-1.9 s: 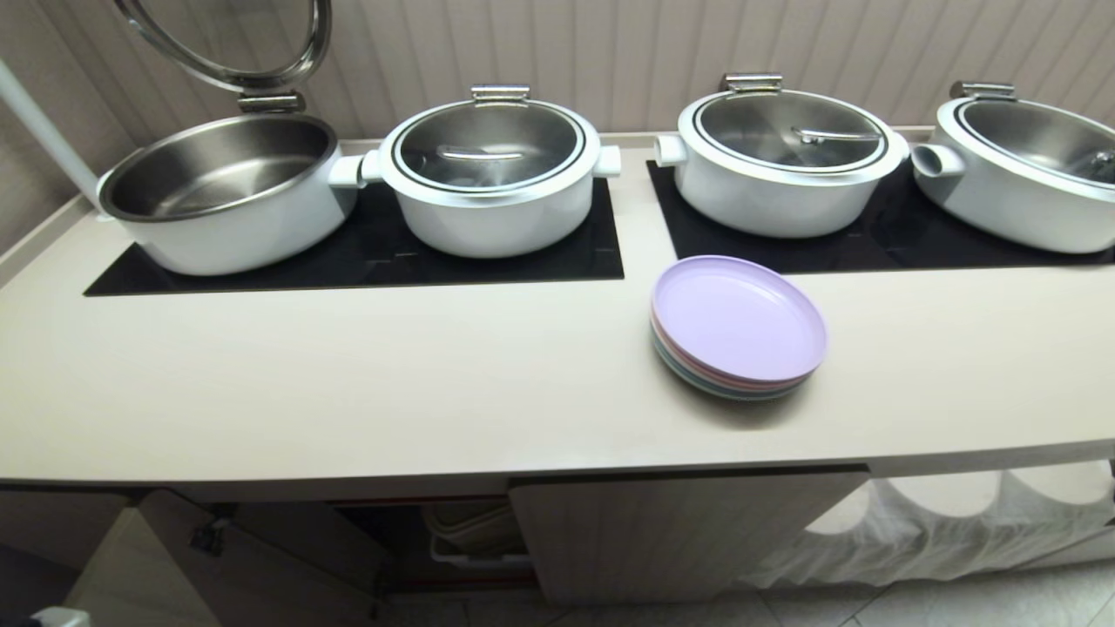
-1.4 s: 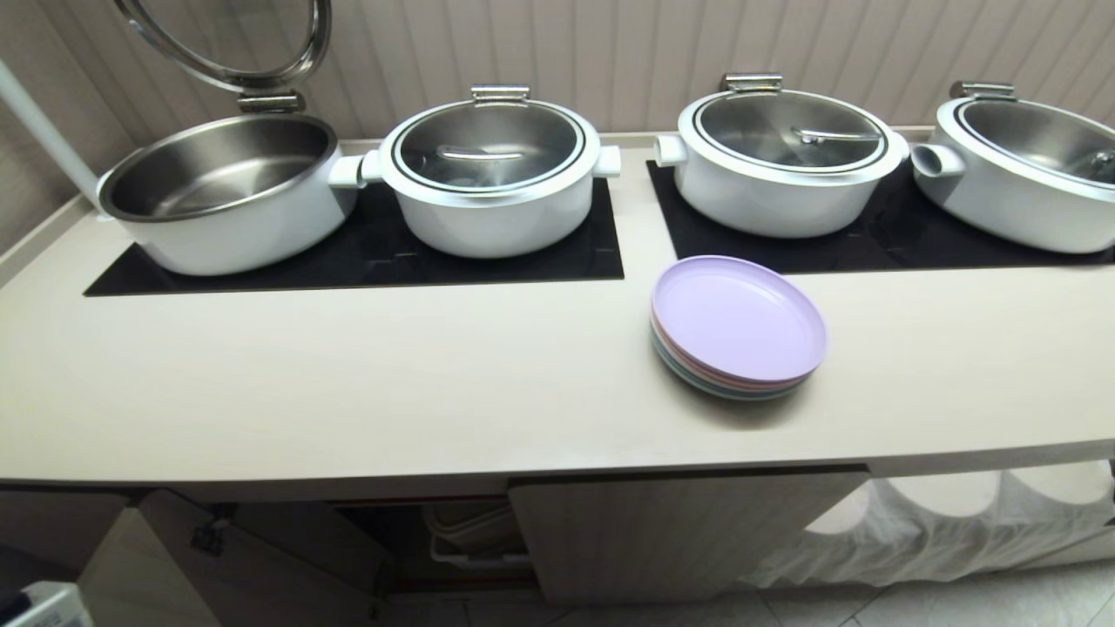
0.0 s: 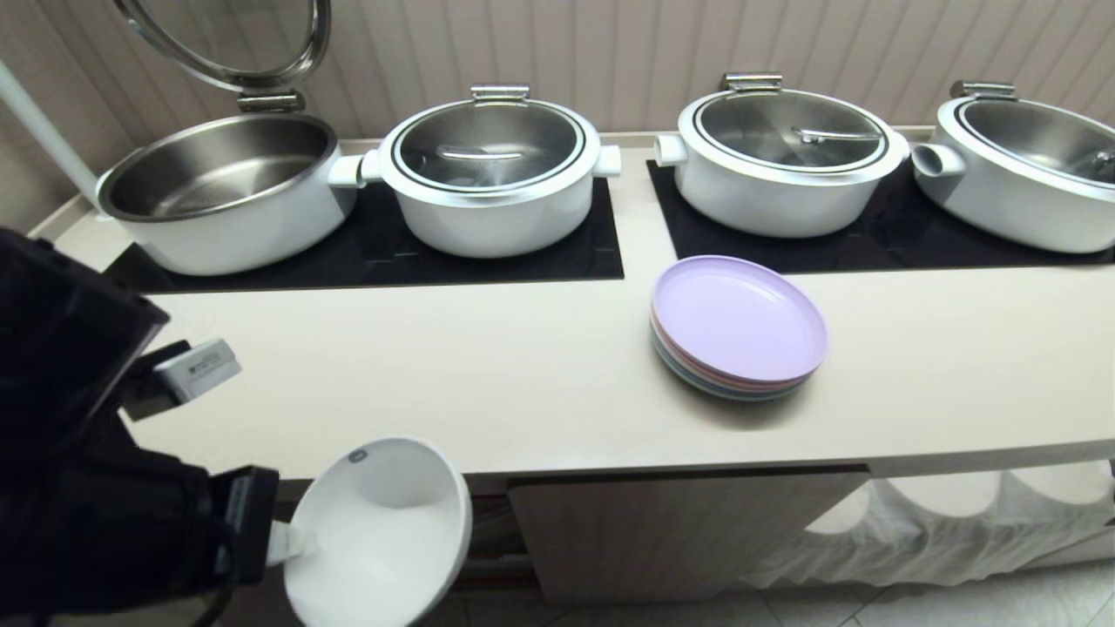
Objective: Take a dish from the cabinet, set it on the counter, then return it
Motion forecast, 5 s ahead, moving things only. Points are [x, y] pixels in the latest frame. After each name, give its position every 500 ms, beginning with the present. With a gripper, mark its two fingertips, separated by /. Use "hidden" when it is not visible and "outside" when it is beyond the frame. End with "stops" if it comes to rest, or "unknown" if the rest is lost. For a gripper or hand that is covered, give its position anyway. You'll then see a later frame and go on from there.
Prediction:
white bowl: [378, 536] [389, 463] [399, 390] [397, 362] [393, 342] [404, 348] [419, 358] [432, 367] [436, 366] stops
robot's left gripper: [300, 531]/[303, 530] [328, 457]/[331, 455] [335, 405]/[338, 403] [337, 370]/[339, 368] [335, 363]/[338, 361] [340, 382]/[342, 380] [367, 389]/[369, 387] [379, 393]/[381, 391] [387, 388]/[389, 386] [375, 400]/[412, 369] [366, 382]/[430, 333]

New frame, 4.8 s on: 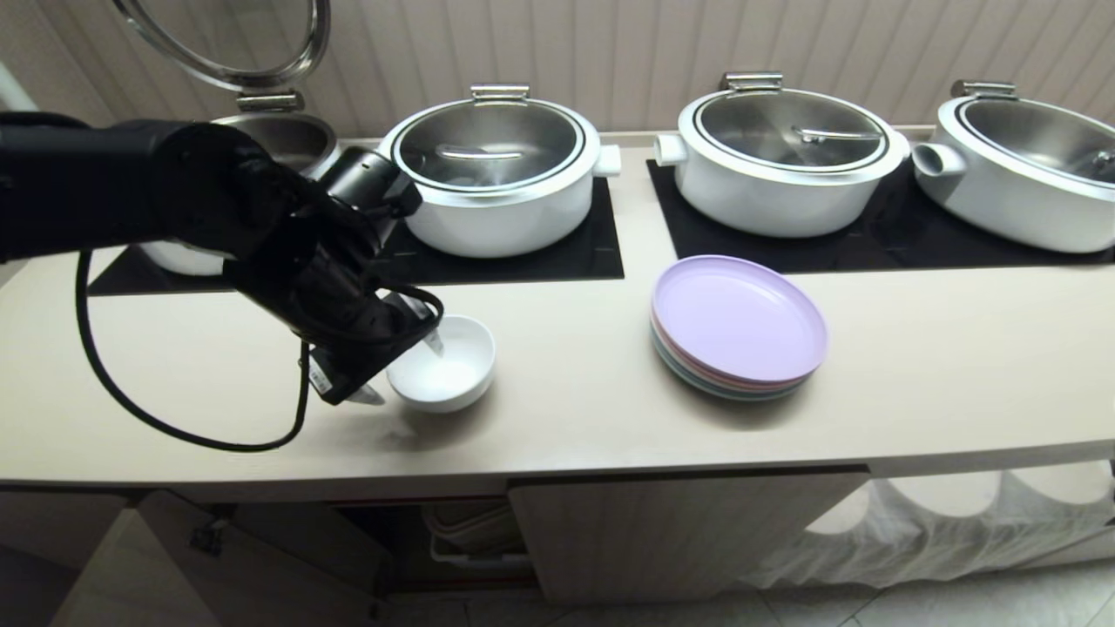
robot's left gripper: [369, 390]/[426, 346] [357, 376]/[431, 323] [342, 341]/[429, 298] [322, 335]/[418, 302] [332, 326]/[387, 307] [351, 326]/[354, 325] [354, 345]/[356, 345] [217, 408]/[221, 407] [112, 518]/[116, 517] [93, 550]/[97, 549] [73, 603]/[77, 602]

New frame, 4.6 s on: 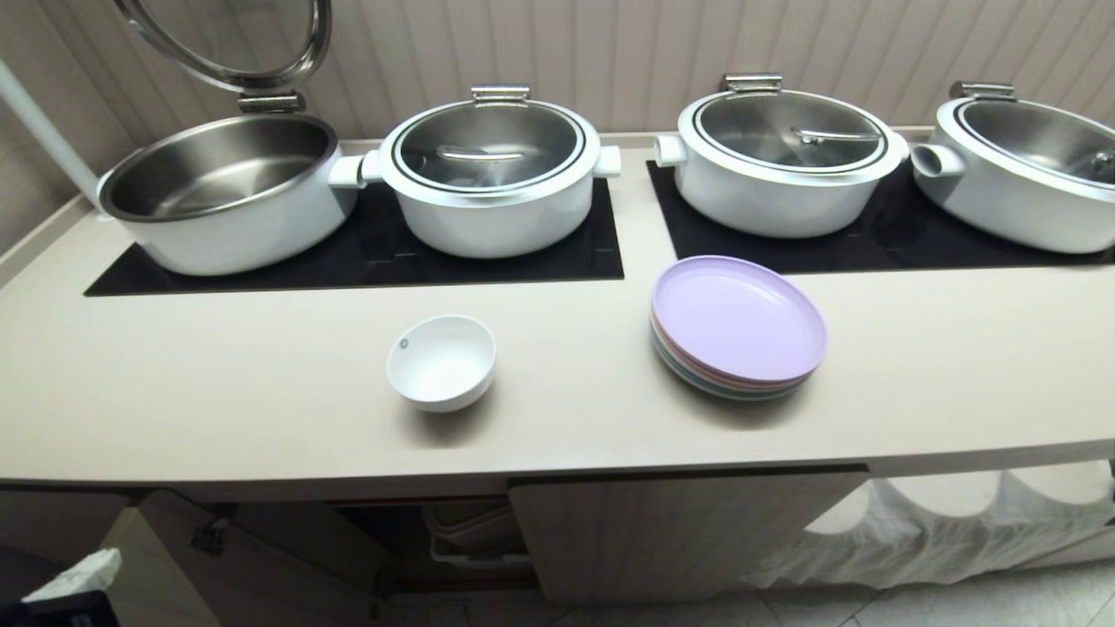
robot's left gripper: [90, 556]/[94, 555] [74, 609]/[78, 608] outside outside outside outside outside stops

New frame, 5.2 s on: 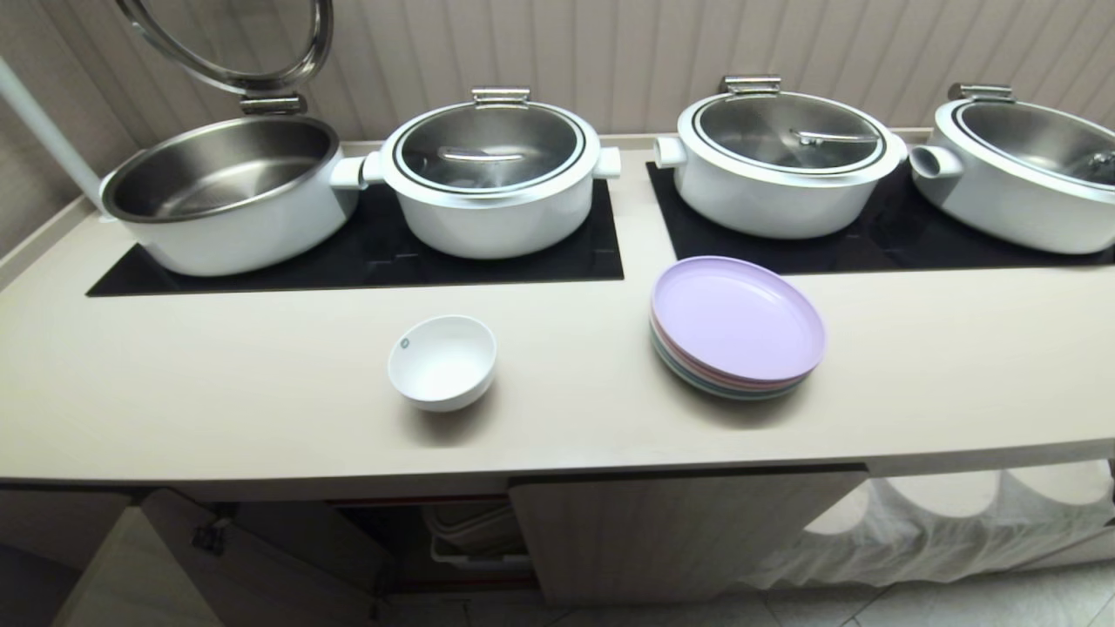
robot's left gripper: outside outside outside [22, 420]/[26, 420] [180, 377]/[184, 377] [328, 368]/[331, 368] [363, 338]/[365, 338] [364, 334]/[396, 328] [342, 339]/[410, 324] [347, 349]/[425, 332] [356, 360]/[435, 342]

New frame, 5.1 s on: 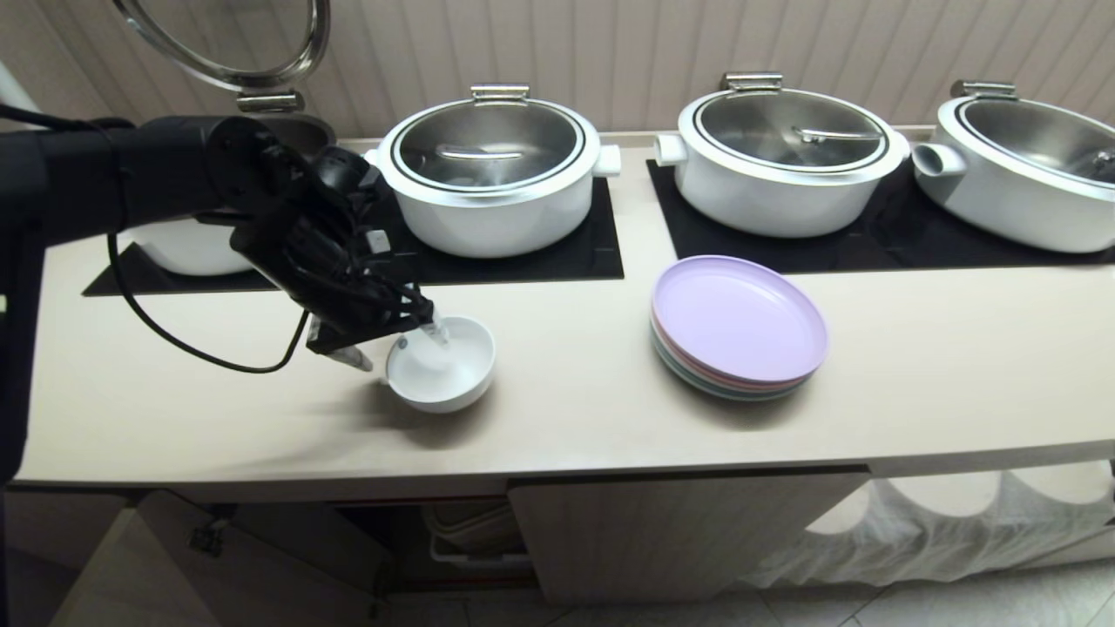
white bowl: [443, 364] [443, 364] [443, 364] [457, 345] [460, 346] [459, 346] [444, 360] [423, 380] [387, 415] [340, 474] [286, 552]
robot's left gripper: [357, 361]/[436, 343] [360, 365]/[440, 347] [378, 363]/[435, 351] [405, 361]/[412, 359] [406, 361]/[413, 359] [407, 358]/[414, 356] [391, 375]/[398, 373] [368, 396]/[376, 393] [331, 425]/[339, 423] [281, 483]/[291, 480] [228, 557]/[239, 554]

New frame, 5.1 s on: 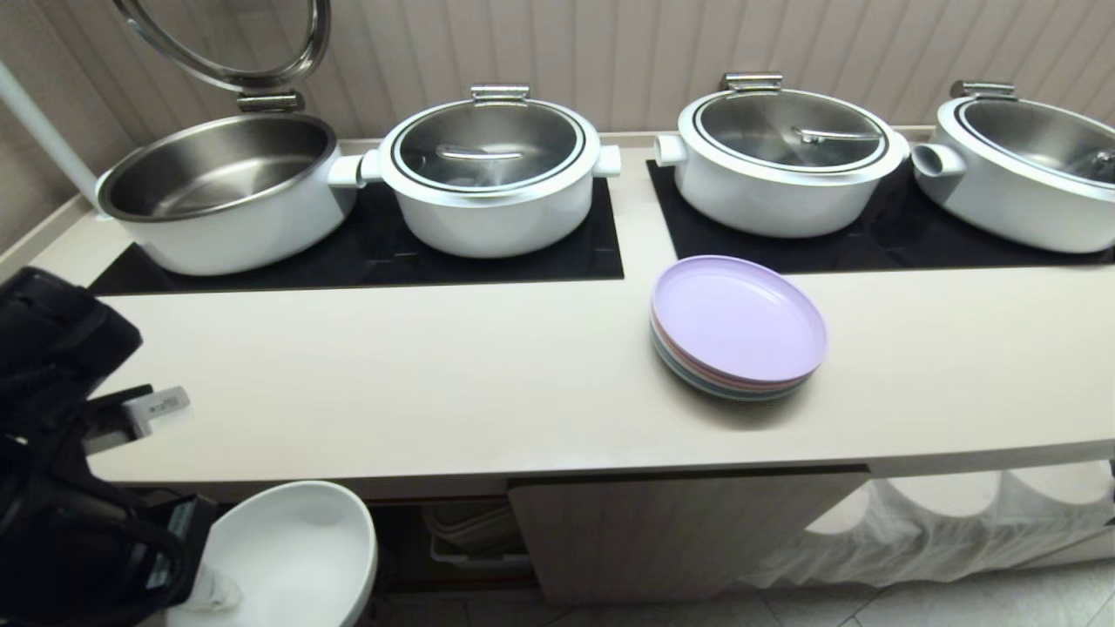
white bowl: [272, 573] [242, 611] [232, 617] [224, 621] [216, 625] hidden hidden hidden hidden hidden hidden
robot's left gripper: [212, 584]/[224, 581] outside outside outside outside outside outside outside outside outside outside

